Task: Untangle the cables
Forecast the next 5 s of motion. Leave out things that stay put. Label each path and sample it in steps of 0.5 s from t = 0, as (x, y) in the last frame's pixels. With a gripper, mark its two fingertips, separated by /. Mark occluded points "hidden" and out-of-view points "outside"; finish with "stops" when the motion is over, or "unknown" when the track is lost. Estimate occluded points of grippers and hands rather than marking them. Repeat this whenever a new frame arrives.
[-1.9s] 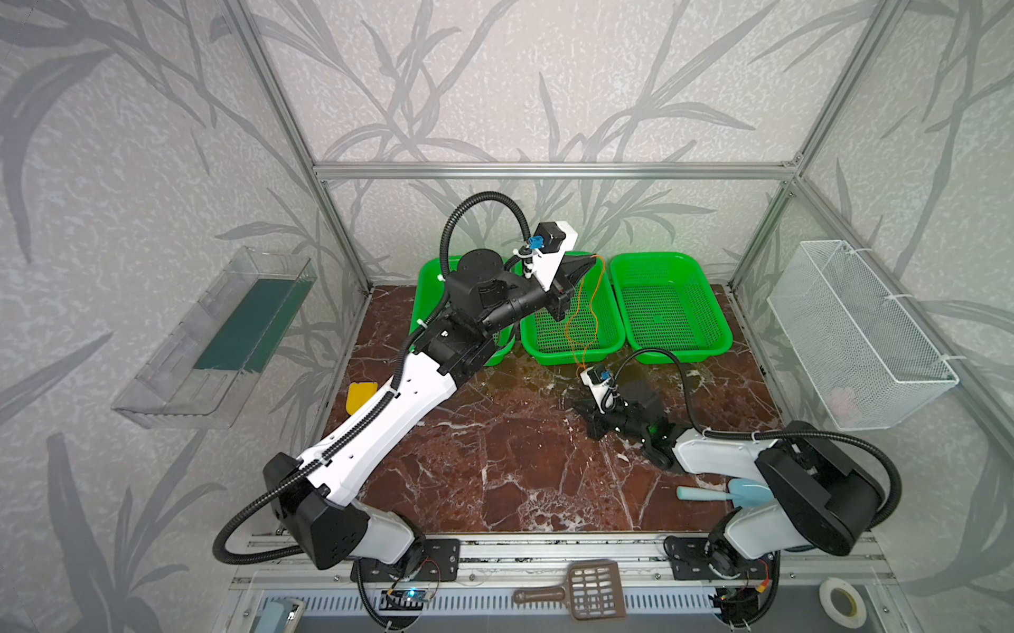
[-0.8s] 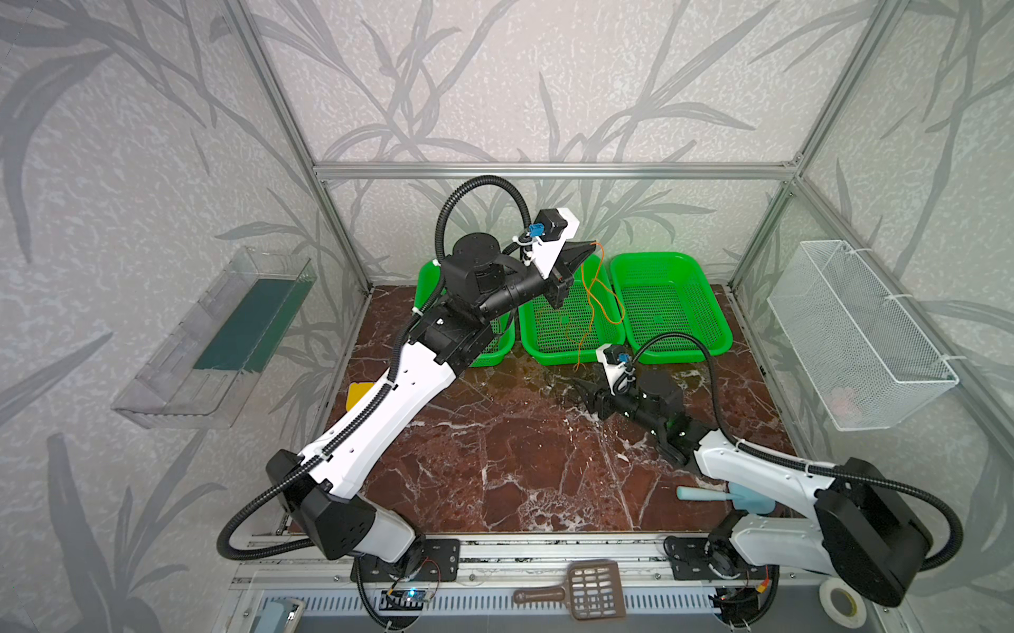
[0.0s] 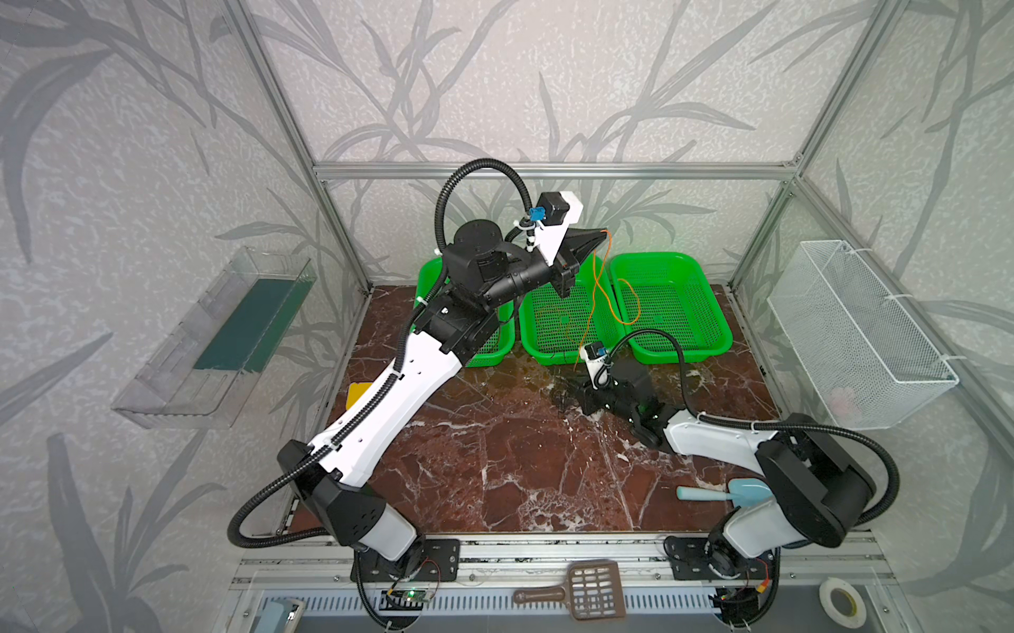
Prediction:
orange cable: (610, 296) (608, 279) (608, 264) (600, 270) (590, 282) (578, 297) (569, 311) (568, 320) stops
robot's left gripper: (606, 234)/(606, 234) (608, 204)/(608, 204) (618, 173)/(618, 173) (609, 177)/(609, 177) (592, 198)/(592, 198) (579, 225)/(579, 225) (566, 257)/(566, 257) (543, 277)/(562, 285) (532, 294)/(550, 304) (540, 366)/(556, 379) (553, 395)/(564, 405)
robot's right gripper: (565, 379)/(572, 375) (567, 399)/(573, 396) (568, 416)/(574, 414) (570, 407)/(575, 404) (571, 409)/(579, 404) (580, 403)/(595, 394) (599, 399)/(617, 393) (604, 405)/(622, 400) (589, 397)/(607, 393) (575, 395)/(592, 394) (591, 395)/(608, 398)

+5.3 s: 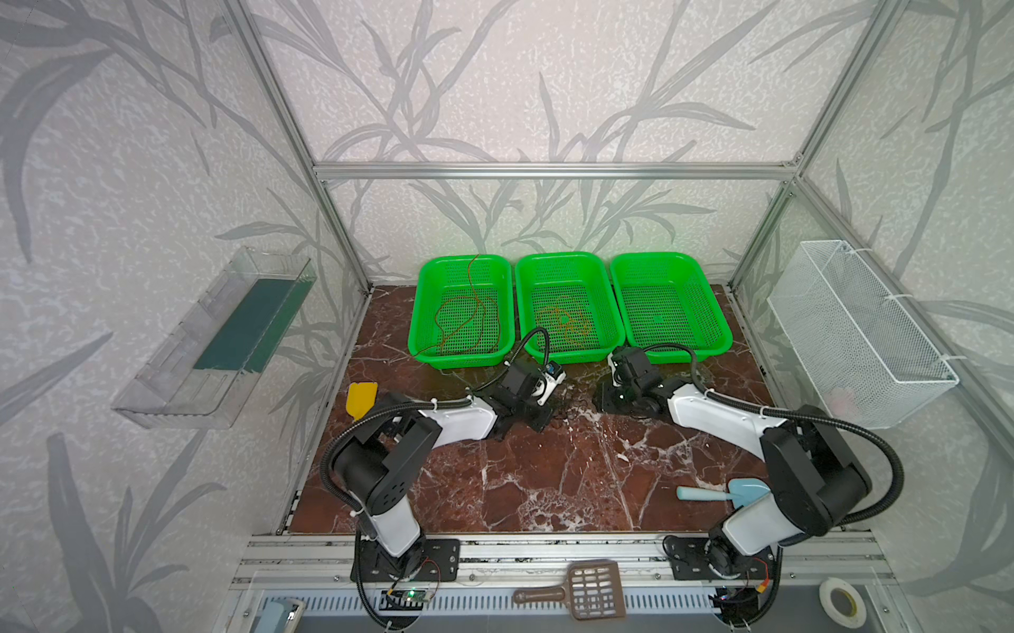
black cable: (561, 402) (562, 402) (562, 402) (562, 402) (562, 402) (561, 404) (559, 408) (558, 410) (559, 408) (563, 401) (575, 382)
black cable: (561, 402) (566, 402) (566, 402) (566, 402) (566, 402) (565, 404) (563, 407) (562, 408) (564, 407) (570, 399) (585, 378)
robot's left gripper: (553, 407)/(554, 408) (550, 415)/(550, 415) (550, 416)/(550, 416) (548, 418)/(548, 418) (548, 418)/(548, 418) (551, 416)/(551, 416) (537, 429)/(537, 429) (534, 433)/(534, 433) (534, 433)/(534, 433) (531, 394)/(548, 409) (551, 347)/(572, 368)
robot's right gripper: (591, 396)/(607, 398) (585, 397)/(600, 397) (580, 395)/(594, 396) (574, 389)/(588, 392) (580, 393)/(580, 393) (589, 377)/(590, 377) (580, 388)/(591, 390) (572, 397)/(583, 399) (571, 400)/(572, 400) (582, 357)/(582, 357) (576, 325)/(576, 325)

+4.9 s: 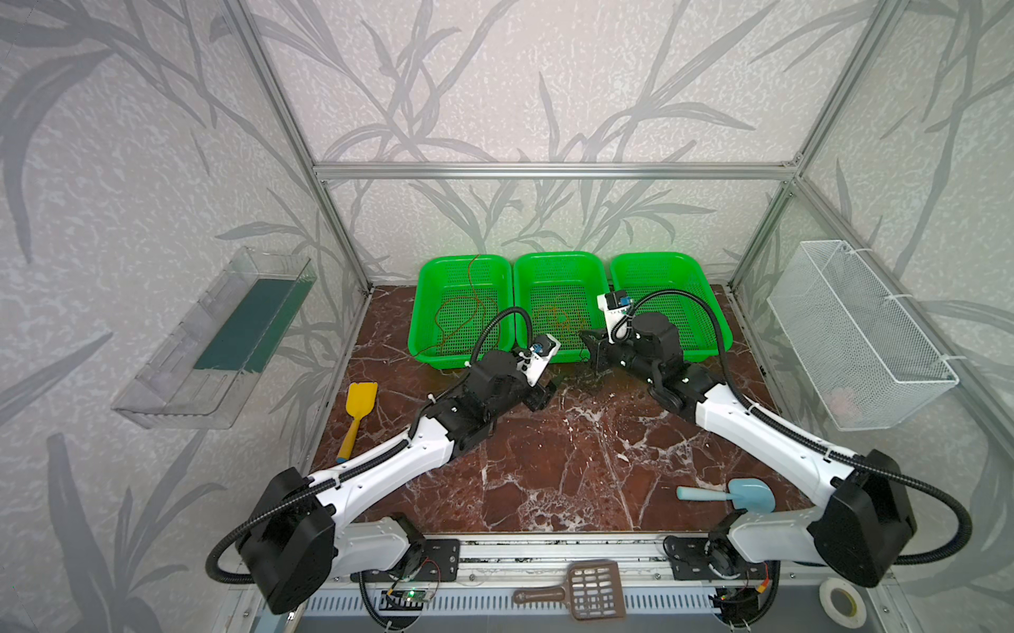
black cable: (574, 385) (583, 372) (583, 372) (582, 372) (581, 371) (588, 363) (594, 344) (588, 316) (585, 293) stops
black cable: (583, 380) (591, 370) (594, 371) (594, 373) (589, 375) (585, 385) (580, 401) (577, 408) (575, 411) (578, 411) (586, 403)
robot's left gripper: (545, 354)/(567, 375) (564, 334)/(585, 353) (588, 327)/(588, 327) (590, 324)/(590, 324) (601, 322)/(601, 322) (613, 285)/(613, 285) (613, 253)/(614, 253) (608, 196)/(608, 196) (600, 148)/(600, 148) (598, 154)/(598, 154) (598, 177)/(598, 177)
robot's right gripper: (578, 330)/(578, 330) (573, 318)/(573, 318) (577, 319)/(585, 316) (595, 346)/(611, 339) (571, 352)/(584, 343) (566, 371)/(572, 368) (566, 392)/(572, 390) (562, 405)/(569, 404) (564, 408)/(570, 408) (567, 408)/(579, 405) (574, 387)/(593, 374)

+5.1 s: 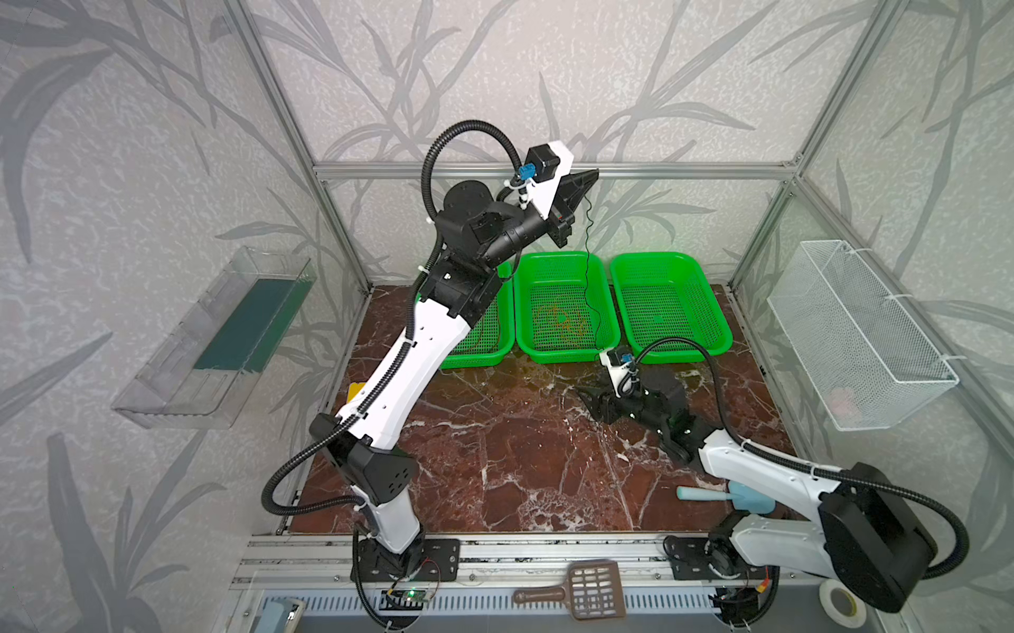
black cable: (589, 290) (581, 291) (574, 327) (566, 362) (562, 383) (561, 391) (561, 388) (582, 387) (601, 387) (608, 384) (610, 383)
black cable: (588, 400) (593, 402) (606, 400) (619, 398) (623, 395) stops
robot's left gripper: (597, 175)/(597, 175) (594, 173)/(594, 173) (574, 170)/(574, 170) (526, 246)/(527, 246) (502, 313)/(502, 314) (486, 352)/(491, 353) (471, 351)/(498, 358) (535, 353)/(555, 371) (571, 360)/(584, 379) (588, 357)/(602, 376) (600, 356)/(610, 371)
robot's right gripper: (575, 387)/(595, 374) (583, 394)/(604, 386) (605, 399)/(629, 393) (627, 385)/(635, 383) (629, 382)/(632, 382) (618, 379)/(621, 378) (615, 371)/(617, 371) (615, 367)/(617, 366) stops

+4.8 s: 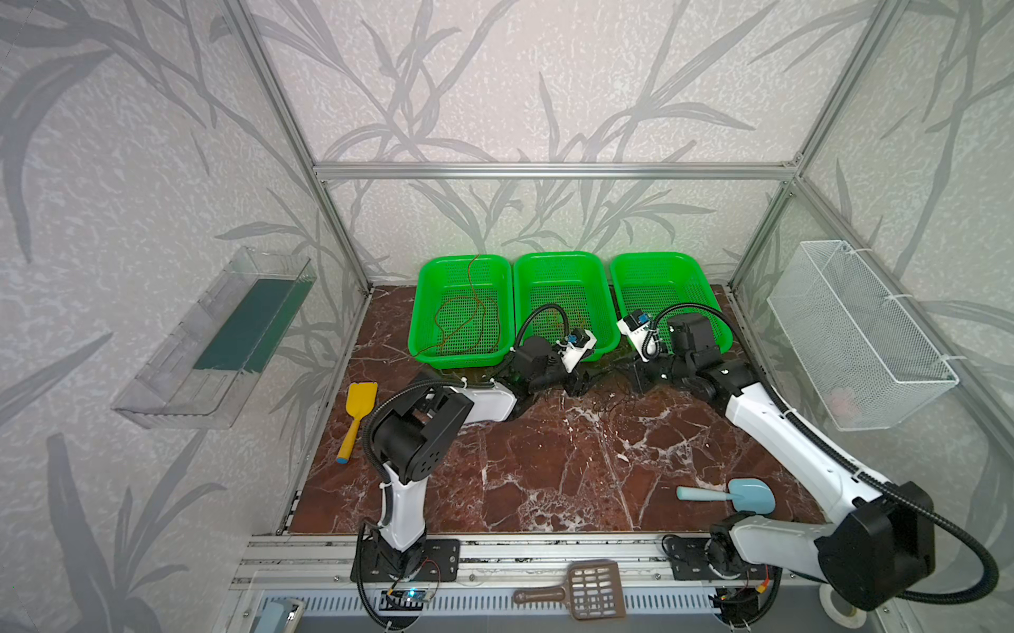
black cable: (610, 383) (608, 385) (602, 392) (603, 385) (603, 373) (601, 361) (604, 359) (605, 358) (602, 373) (599, 378) (609, 307)
black cable: (626, 392) (624, 395) (618, 400) (619, 392) (618, 386) (612, 393) (615, 400) (616, 402) (616, 403) (614, 405) (610, 416)
robot's left gripper: (594, 354)/(607, 373) (605, 362)/(605, 362) (582, 348)/(583, 348) (580, 351)/(580, 351) (591, 308)/(591, 308) (598, 280)/(598, 281) (603, 268)/(603, 268) (605, 269)/(605, 269) (592, 297)/(592, 297) (572, 349)/(572, 349) (610, 211)/(610, 211)
robot's right gripper: (611, 362)/(613, 360) (614, 359)/(616, 358) (648, 383)/(650, 383) (621, 378)/(646, 373) (607, 361)/(634, 348) (599, 397)/(625, 392) (618, 406)/(654, 401) (616, 397)/(651, 378) (609, 393)/(642, 372) (603, 391)/(635, 371) (605, 413)/(636, 398)

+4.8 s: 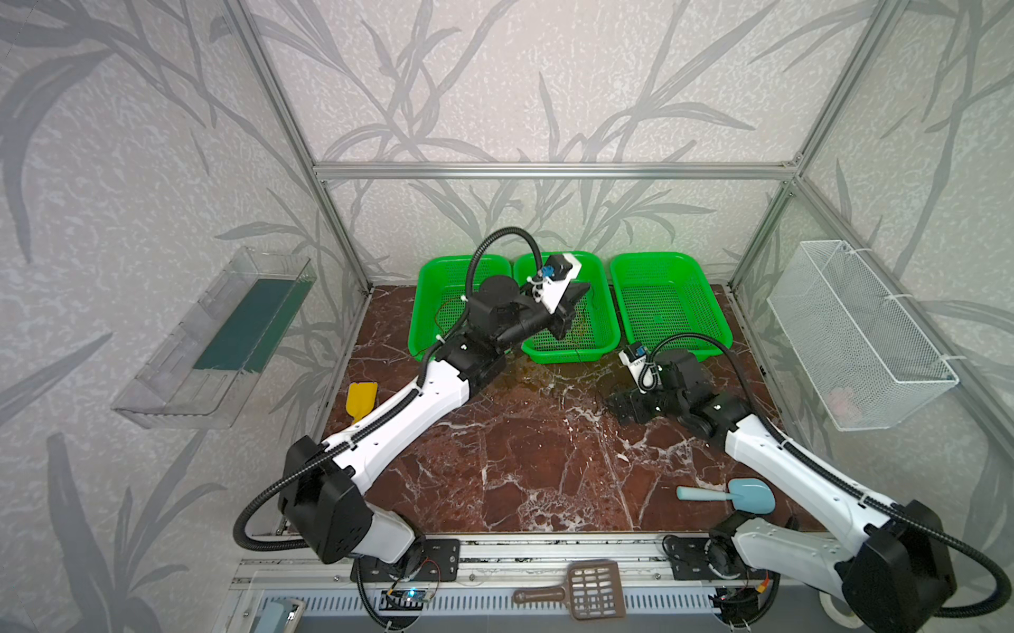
black cable: (599, 364) (621, 242) (646, 248) (654, 276) (651, 291) (643, 286) (641, 283) (648, 280) (656, 274) (665, 268) (663, 314)
robot's left gripper: (590, 286)/(590, 286) (641, 164)/(641, 164) (667, 166)/(667, 166) (678, 213)/(678, 213) (672, 245)/(672, 245) (627, 220)/(627, 220) (655, 240)/(655, 240) (669, 243)/(669, 243) (667, 238)/(667, 238) (647, 208)/(647, 208) (649, 265)/(656, 270)
robot's right gripper: (605, 398)/(637, 381) (592, 430)/(620, 415) (564, 459)/(588, 438) (525, 459)/(548, 433) (538, 465)/(561, 439) (585, 417)/(616, 405) (603, 384)/(637, 374) (602, 357)/(635, 349) (615, 334)/(615, 334) (665, 254)/(665, 254) (663, 284)/(668, 284)

